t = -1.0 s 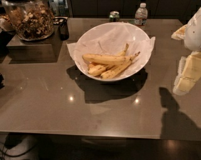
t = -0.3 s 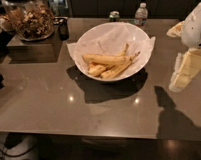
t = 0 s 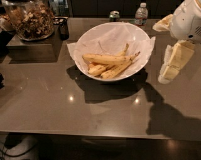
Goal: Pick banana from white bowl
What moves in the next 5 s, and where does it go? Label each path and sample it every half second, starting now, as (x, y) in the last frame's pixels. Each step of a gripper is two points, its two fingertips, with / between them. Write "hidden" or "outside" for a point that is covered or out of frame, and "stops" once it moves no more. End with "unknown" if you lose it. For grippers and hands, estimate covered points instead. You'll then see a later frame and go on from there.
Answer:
robot gripper: (163, 81)/(154, 28) (144, 70)/(132, 20) (135, 66)/(123, 18) (127, 64)/(117, 19) (116, 64)/(107, 25) (111, 64)/(103, 31) (110, 66)/(104, 32) (110, 68)/(105, 37) (109, 69)/(107, 43) (108, 68)/(107, 50) (107, 65)/(107, 54)

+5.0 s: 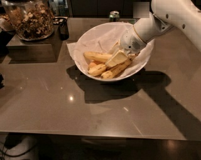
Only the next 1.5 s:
yellow banana: (109, 58) (110, 53) (114, 44) (123, 40)
robot gripper: (107, 65)/(107, 54) (110, 60)/(110, 49) (114, 52)/(114, 38) (126, 51)/(125, 34)

